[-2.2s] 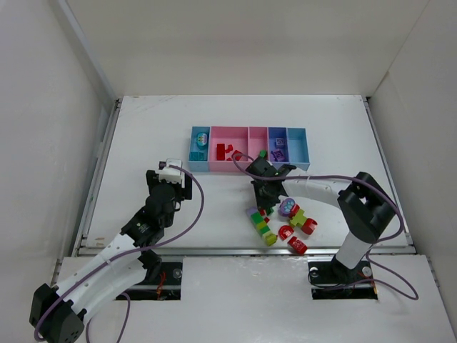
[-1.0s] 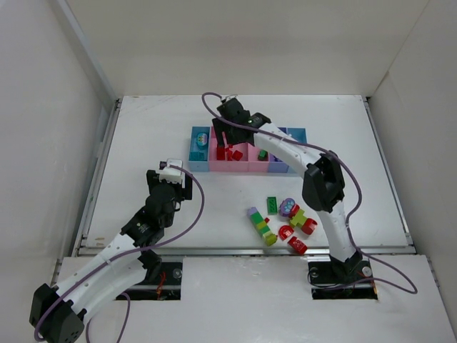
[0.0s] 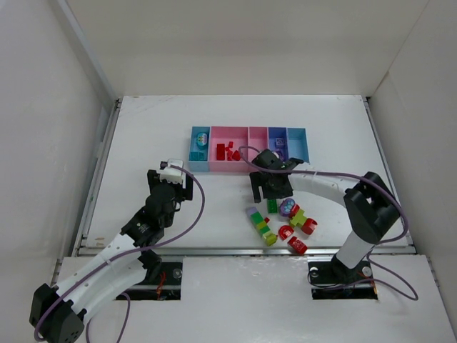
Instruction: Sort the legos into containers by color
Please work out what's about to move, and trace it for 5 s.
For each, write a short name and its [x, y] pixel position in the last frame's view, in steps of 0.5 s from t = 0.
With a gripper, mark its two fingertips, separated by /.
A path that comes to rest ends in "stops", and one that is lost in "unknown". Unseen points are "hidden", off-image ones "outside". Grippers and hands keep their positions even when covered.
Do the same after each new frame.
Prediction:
long green lego brick: [272, 205] [267, 188] [263, 164] [277, 150] [266, 147] [255, 147] stops
lavender lego brick: [251, 212] [251, 212] [251, 212] [251, 212] [251, 212] [251, 212] [251, 212] hidden hidden hidden [239, 184]
green square lego brick: [264, 230] [264, 230] [264, 230] [264, 230] [264, 230] [264, 230] [264, 230] [264, 230] [264, 230] [264, 220] hidden
pale lime lego brick: [267, 234] [267, 234] [267, 234] [267, 234] [267, 234] [267, 234] [267, 234] [267, 234] [267, 234] [266, 223] hidden
rounded lime lego brick: [271, 239] [271, 239] [271, 239] [271, 239] [271, 239] [271, 239] [271, 239] [271, 239] [271, 239] [271, 227] [271, 208]
robot's left gripper: [164, 175]/[187, 178] [164, 175]/[187, 178] [164, 175]/[187, 178] [161, 175]/[188, 179] [155, 162]/[183, 164] [156, 159]/[184, 161] [158, 162]/[186, 165] [170, 168]/[197, 174] [170, 167]/[198, 174] [194, 170]/[214, 191] [236, 169]/[234, 201]
robot's right gripper: [259, 201]/[279, 197] [262, 203]/[269, 202] [259, 155]/[267, 154] [274, 141]/[282, 141] [262, 138]/[270, 137] [250, 136]/[268, 135] [243, 147]/[263, 138] [243, 217]/[261, 205] [251, 229]/[262, 221] [252, 216]/[259, 210] [245, 198]/[249, 189]

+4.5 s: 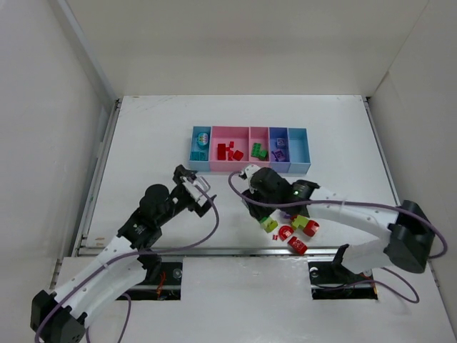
lavender lego brick: hidden [239, 184] [239, 187] [239, 191] hidden hidden [288, 141] hidden [280, 144] stops
green square lego brick: hidden hidden hidden hidden hidden hidden hidden hidden [290, 149] [269, 161] [267, 156]
green square lego brick: hidden hidden hidden hidden hidden hidden hidden hidden [295, 152] [275, 161] [272, 158]
pale lime lego brick: [266, 222] hidden hidden hidden hidden [299, 182] [310, 170] [313, 165] hidden hidden hidden
rounded lime lego brick: [271, 226] [271, 206] [273, 205] [271, 208] [276, 217] [297, 192] [311, 175] [314, 170] [295, 169] [280, 178] hidden
robot's left gripper: [197, 171]/[216, 194] [238, 168]/[235, 200] [243, 181]/[235, 205] [241, 188]/[237, 198] [240, 170]/[240, 180] [257, 149]/[260, 157] [286, 139]/[290, 146] [279, 136]/[289, 152] [273, 144]/[265, 170] [274, 150]/[269, 176] [273, 161]/[271, 170]
robot's right gripper: [251, 213]/[257, 207] [245, 197]/[249, 189] [245, 198]/[248, 189] [244, 201]/[247, 192] [252, 206]/[256, 198] [282, 175]/[290, 174] [309, 151]/[318, 153] [309, 146]/[318, 146] [288, 155]/[294, 147] [264, 168]/[267, 158] [262, 163]/[266, 152]

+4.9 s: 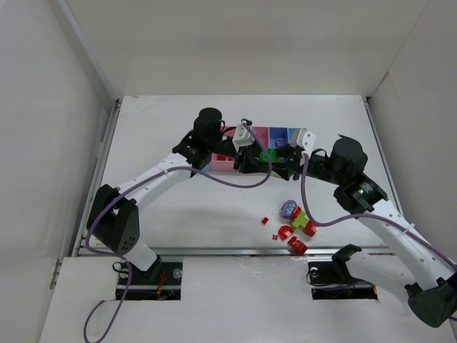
green square lego brick: [267, 156] [265, 158] [263, 156] [270, 150] [277, 130] [270, 133] [262, 142] [259, 150] [258, 151] [258, 152] [250, 156]
green square lego brick: [273, 157] [271, 160] [269, 159] [275, 149] [281, 131] [273, 134] [266, 143] [264, 150] [264, 151] [264, 146] hidden
lime square lego brick: hidden [274, 163] [266, 171] [260, 175] [251, 175] hidden [239, 198] stops
green square lego brick: hidden hidden [271, 175] [265, 179] [254, 179] hidden [246, 204] stops
pale lime lego brick: hidden hidden [273, 178] [269, 182] [255, 182] [241, 192] [240, 199] stops
rounded lime lego brick: hidden hidden [276, 181] [273, 185] [257, 185] [244, 194] [246, 204] [251, 208] stops
robot's left gripper: [273, 161]/[271, 170] [271, 164]/[270, 172] [268, 167]/[267, 175] [263, 173]/[262, 181] [251, 175]/[252, 183] [229, 183]/[228, 193] [235, 168]/[234, 193] [259, 145]/[256, 173] [264, 150]/[261, 170] [263, 155]/[262, 163] [246, 162]/[248, 169]
robot's right gripper: [262, 163]/[266, 153] [257, 169]/[265, 147] [257, 160]/[260, 152] [262, 155]/[267, 146] [269, 131]/[276, 123] [261, 136]/[268, 129] [256, 142]/[262, 134] [252, 157]/[254, 148] [252, 157]/[254, 147] [252, 154]/[255, 144] [260, 127]/[267, 121]

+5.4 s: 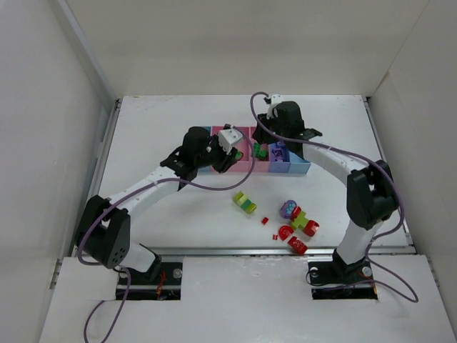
green square lego brick: [239, 155] [248, 155] [258, 155] [264, 155] [264, 156] hidden [264, 156] [264, 156] [264, 156] [264, 156] hidden
lime square lego brick: [239, 198] [239, 198] [239, 198] [239, 198] [239, 198] [237, 195] [226, 184] hidden hidden [221, 191] hidden
green square lego brick: [246, 204] [246, 204] [246, 204] [246, 204] [246, 204] hidden [233, 189] [232, 190] [231, 192] hidden hidden
pale lime lego brick: [243, 201] [243, 201] [243, 201] [243, 201] [243, 201] [240, 198] [230, 186] [230, 188] [229, 190] hidden hidden
rounded lime lego brick: [251, 208] [251, 208] [251, 208] [251, 208] [251, 208] [256, 215] [279, 248] [283, 249] stops
small red lego piece: [265, 221] [265, 221] [265, 221] [265, 221] [265, 221] [267, 221] [275, 224] stops
robot's left gripper: [232, 154]/[237, 160] [234, 153]/[238, 159] [254, 139]/[259, 144] [253, 131]/[267, 147] [220, 138]/[228, 167] [217, 182]/[222, 210] [213, 181]/[221, 209] [211, 179]/[221, 207] stops
robot's right gripper: [253, 135]/[260, 134] [250, 135]/[266, 132] [265, 123]/[282, 120] [274, 121]/[292, 117] [256, 156]/[270, 144] [242, 212]/[250, 200] [238, 212]/[249, 202] [234, 207]/[249, 193] [223, 199]/[236, 184] [226, 197]/[231, 191] [237, 190]/[241, 184]

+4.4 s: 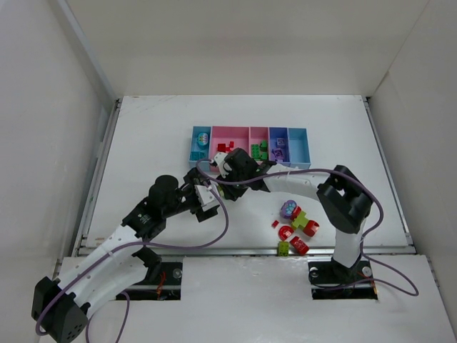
lime square lego brick: [221, 191] hidden hidden hidden hidden hidden [264, 153] [298, 126] hidden hidden hidden
pale lime lego brick: hidden hidden [235, 196] hidden hidden hidden [271, 171] hidden hidden [280, 149] [264, 153]
robot's left gripper: [208, 177]/[219, 204] [209, 179]/[219, 204] [226, 168]/[230, 197] [235, 184]/[231, 204] [235, 190]/[233, 199] [232, 179]/[231, 188] [260, 148]/[263, 155] [298, 133]/[302, 139] [298, 146]/[303, 164] [269, 139]/[266, 158] [253, 143]/[251, 166]
robot's right gripper: [226, 197]/[230, 191] [236, 193]/[240, 187] [239, 197]/[241, 190] [241, 199]/[243, 191] [241, 202]/[243, 194] [253, 198]/[256, 192] [293, 153]/[301, 151] [320, 138]/[329, 138] [318, 137]/[327, 135] [280, 160]/[282, 151] [261, 164]/[261, 155]

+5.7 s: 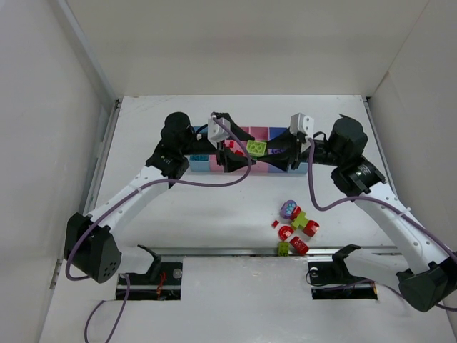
green square lego brick: hidden hidden hidden hidden [245, 162] hidden hidden [256, 156] stops
pale lime lego brick: [256, 148] [256, 150] [256, 151] [254, 152] [270, 132] hidden hidden [299, 153] stops
robot's left gripper: [255, 140]/[256, 160] [257, 149]/[257, 159] [257, 150]/[256, 160] [254, 153]/[254, 162] [247, 162]/[249, 170] [257, 150]/[261, 156] [256, 141]/[269, 158] [248, 126]/[262, 143] [236, 139]/[250, 159] [202, 164]/[222, 177] [197, 168]/[219, 178]
robot's right gripper: [257, 157]/[258, 146] [257, 158]/[258, 148] [255, 164]/[259, 140] [250, 159]/[252, 149] [261, 139]/[265, 129] [304, 132]/[313, 132] [305, 138]/[313, 137] [294, 141]/[307, 140] [283, 139]/[306, 137] [266, 190]/[272, 190] [267, 209]/[281, 211]

